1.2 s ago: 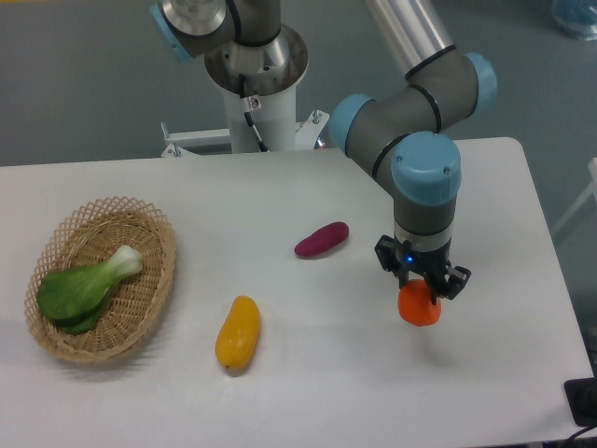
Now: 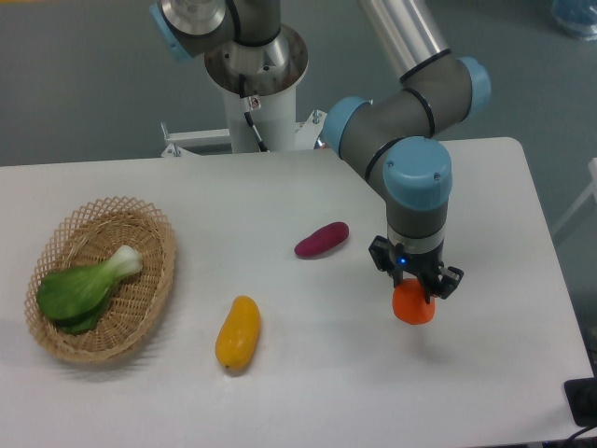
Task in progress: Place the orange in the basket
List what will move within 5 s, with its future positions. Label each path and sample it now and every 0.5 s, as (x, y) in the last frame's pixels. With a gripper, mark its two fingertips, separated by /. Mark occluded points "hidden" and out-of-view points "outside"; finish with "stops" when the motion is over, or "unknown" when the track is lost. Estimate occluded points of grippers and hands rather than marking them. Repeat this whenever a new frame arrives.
orange: (413, 301) (386, 309) (335, 326) (239, 335) (162, 330) (133, 326) (117, 323) (110, 321) stops
gripper: (427, 297)/(398, 283) (402, 303)/(374, 289) (350, 321)/(322, 306) (258, 330)/(235, 312) (177, 323)/(158, 303) (127, 317)/(110, 296) (123, 314)/(102, 289) (119, 315)/(91, 281) (195, 314)/(156, 291) (349, 314)/(301, 295) (442, 304)/(392, 280)

